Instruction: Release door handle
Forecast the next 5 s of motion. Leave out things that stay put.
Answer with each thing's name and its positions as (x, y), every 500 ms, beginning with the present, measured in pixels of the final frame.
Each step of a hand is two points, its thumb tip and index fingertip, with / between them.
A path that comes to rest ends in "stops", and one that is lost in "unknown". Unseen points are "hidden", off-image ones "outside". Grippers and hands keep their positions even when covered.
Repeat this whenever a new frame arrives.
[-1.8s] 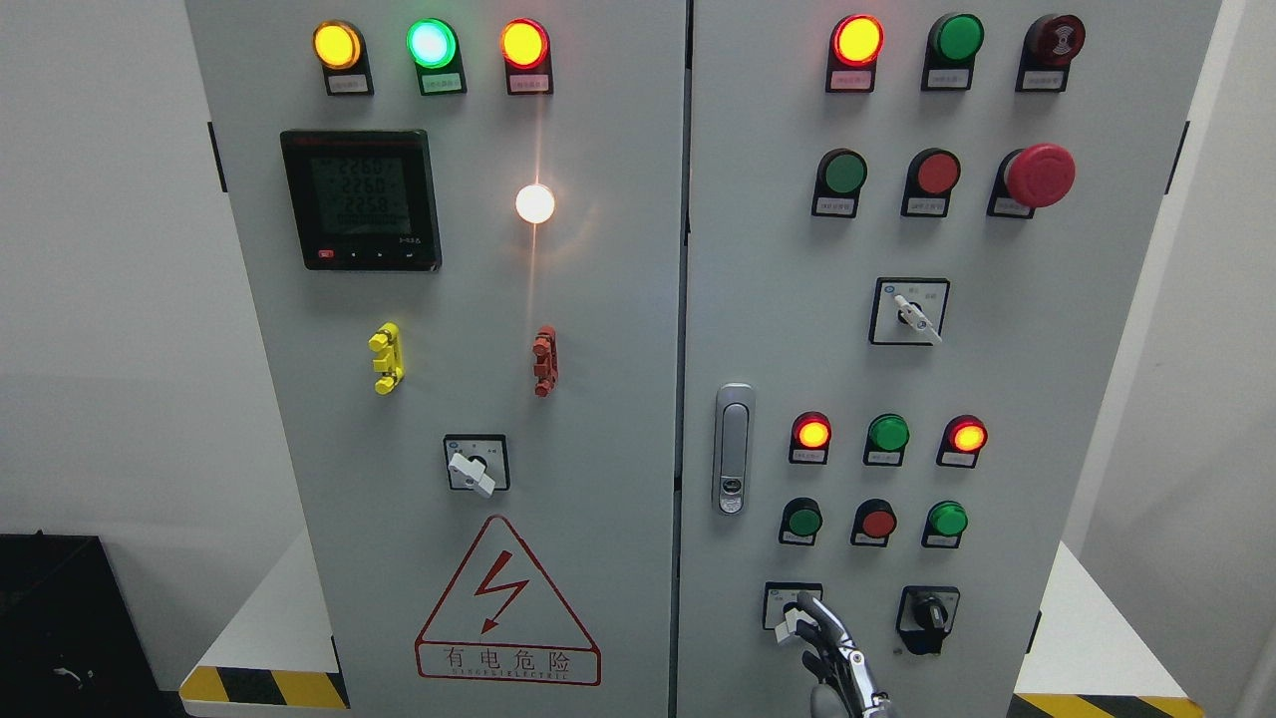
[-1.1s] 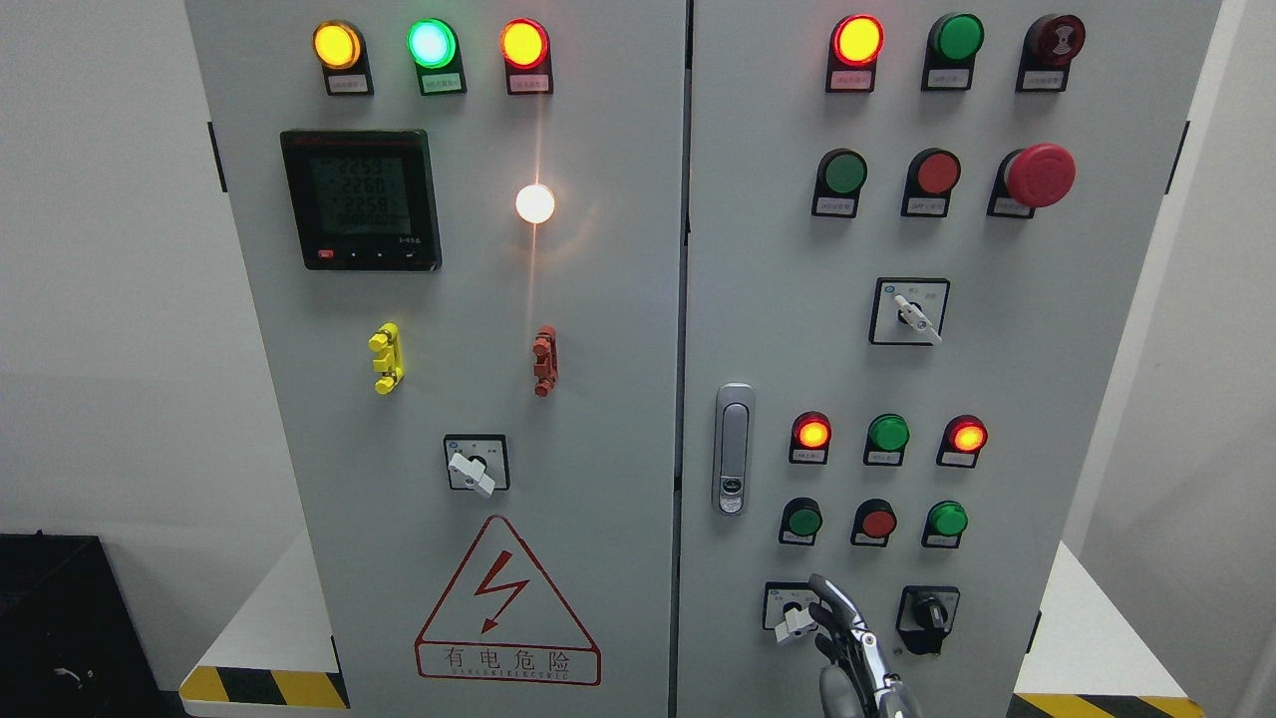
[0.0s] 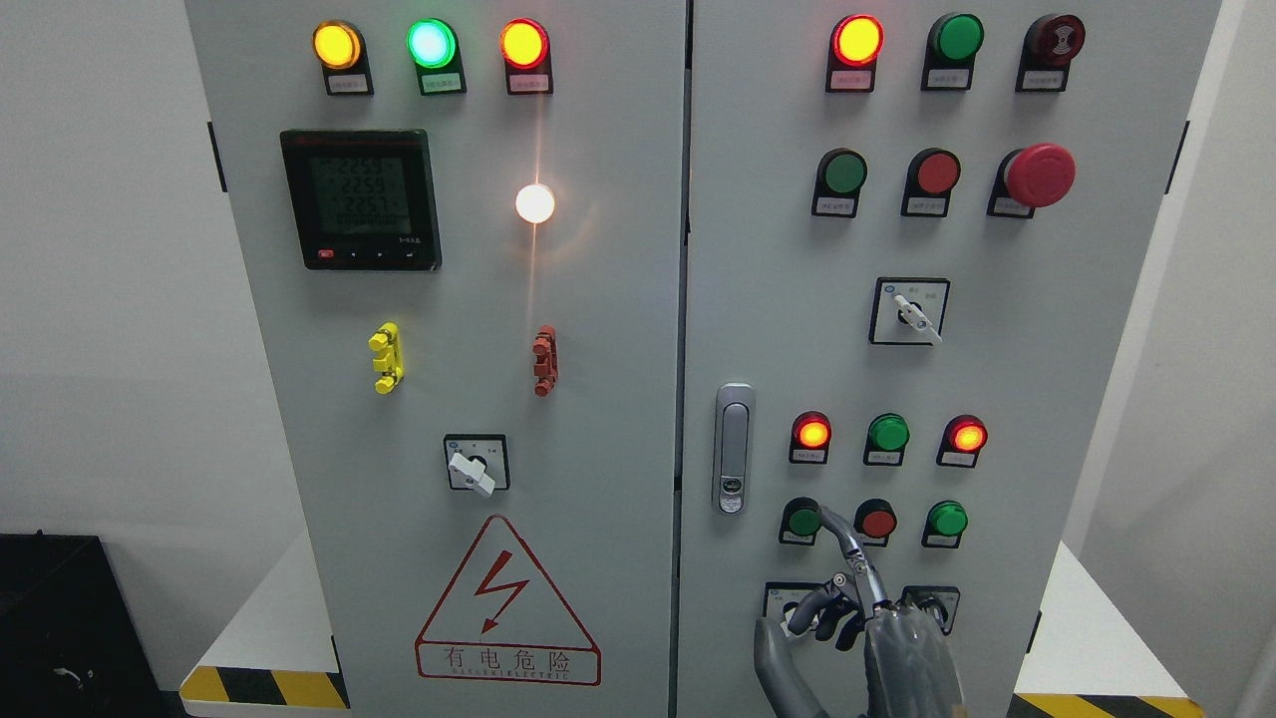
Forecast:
grey five-fingered robot hand: (764, 622)/(819, 509) (744, 612)/(797, 497) (724, 617)/(771, 503) (709, 616)/(751, 504) (700, 605)/(739, 496) (694, 594)/(732, 487) stops

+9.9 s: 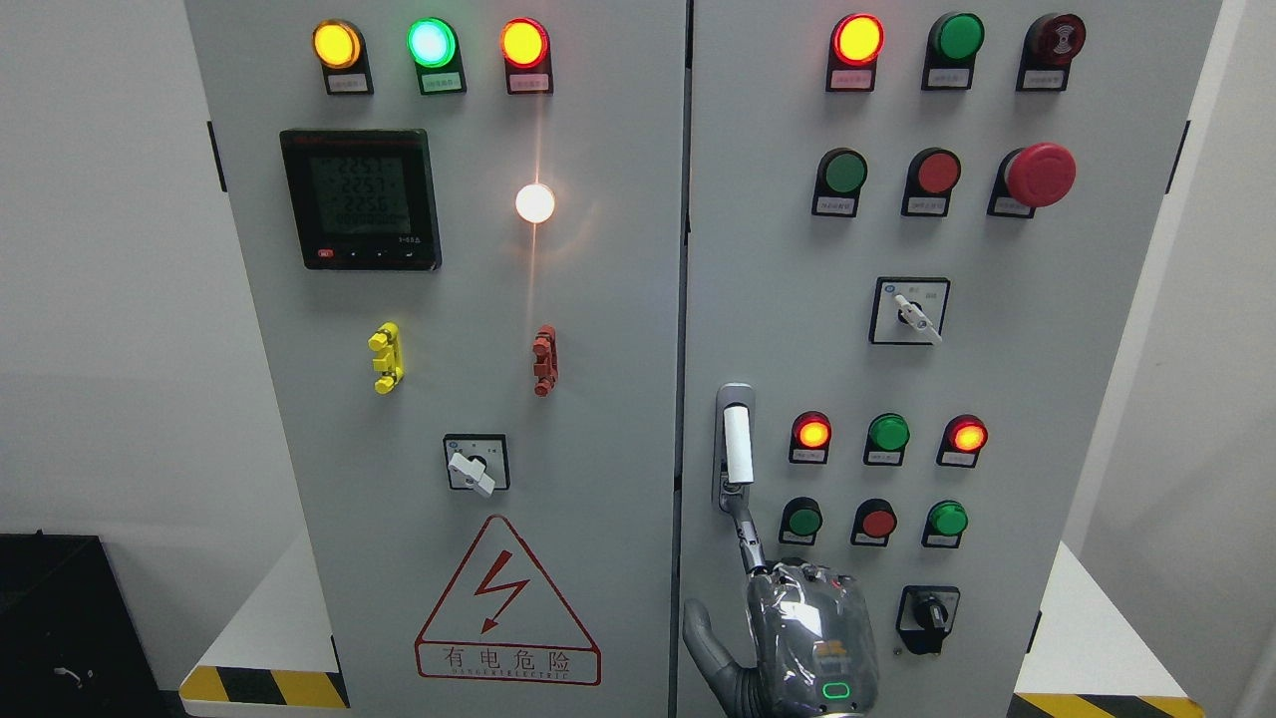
grey five-fingered robot hand: (692, 600)/(732, 499) (694, 608)/(732, 520) (696, 616)/(732, 541) (705, 615)/(747, 584) (709, 612)/(762, 621) (705, 588)/(764, 603) (701, 563)/(765, 586) (700, 532)/(766, 560) (702, 502)/(770, 532) (705, 489)/(771, 519) (710, 481)/(776, 512)

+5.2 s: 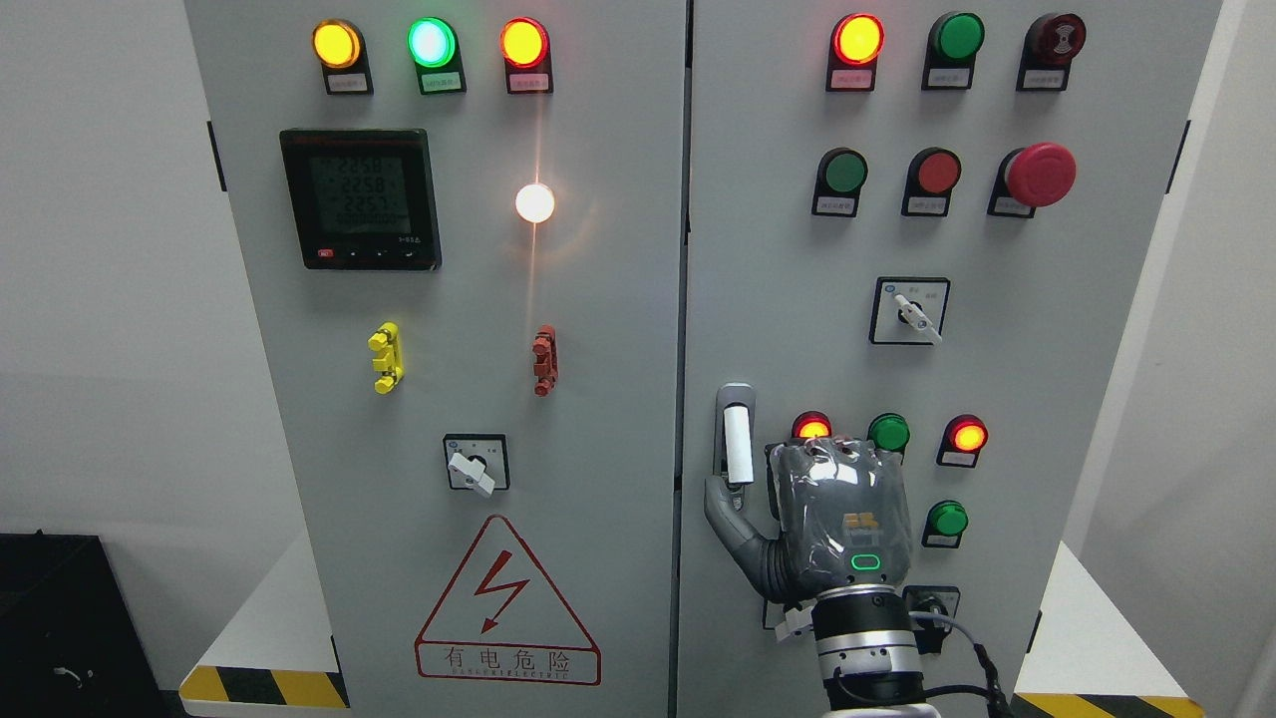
grey five-fingered robot hand: (712, 479)/(778, 511) (715, 476)/(779, 509) (718, 475)/(782, 509) (721, 474)/(785, 509) (724, 473)/(788, 509) (728, 471)/(792, 507) (733, 469)/(797, 505) (737, 470)/(799, 505) (742, 474)/(801, 505) stops

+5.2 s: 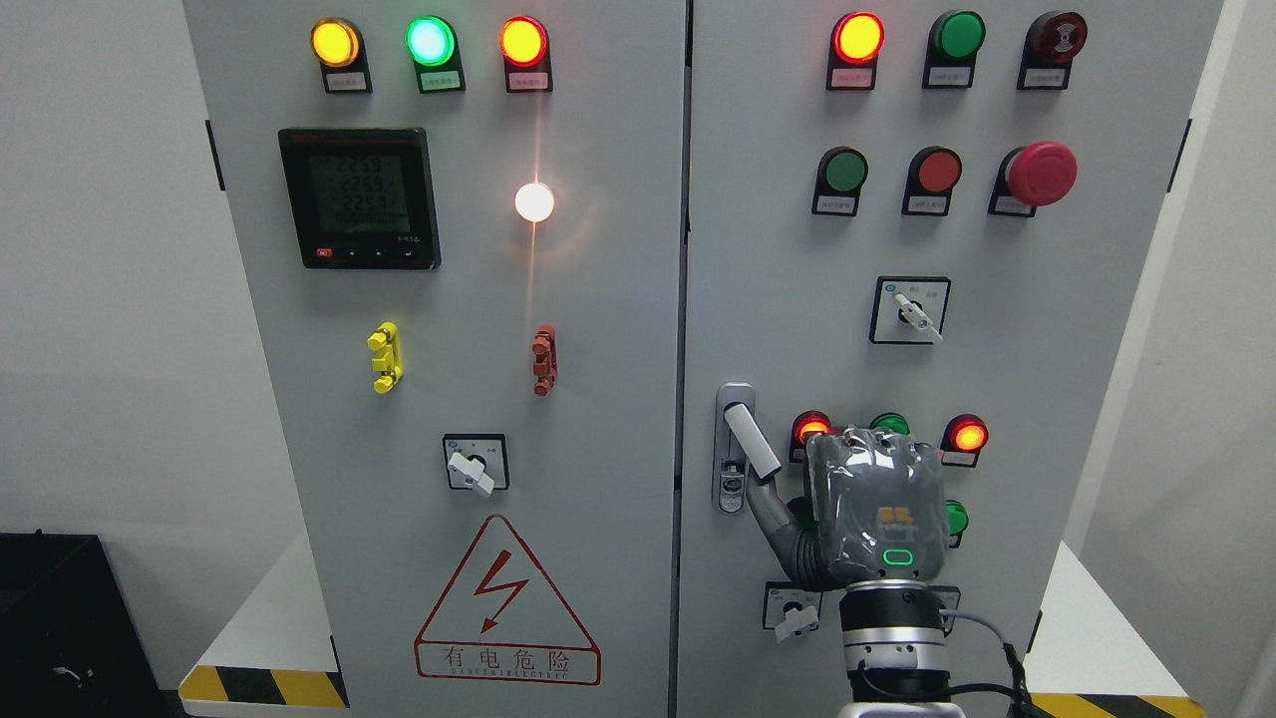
grey five-fingered robot hand: (754, 475)/(811, 499) (756, 472)/(814, 497) (759, 468)/(817, 495) (763, 464)/(820, 492) (766, 461)/(823, 489) (769, 459)/(825, 487) (771, 457)/(827, 485) (773, 453)/(829, 483) stops

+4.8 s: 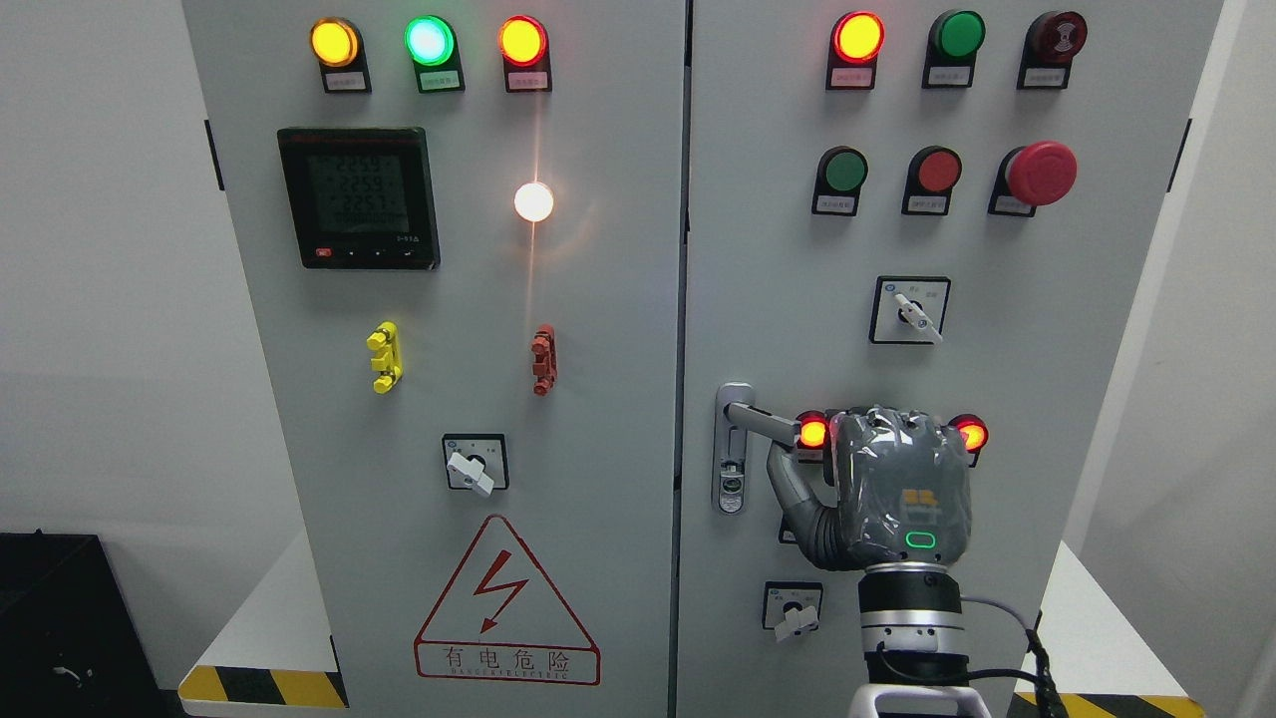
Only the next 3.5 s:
grey five-fingered robot hand: (778, 447)/(831, 477) (782, 447)/(837, 477) (782, 451)/(837, 485) (782, 455)/(835, 499) (774, 507)/(829, 543) (772, 556)/(817, 543) (803, 570)/(833, 485) (839, 570)/(893, 443)

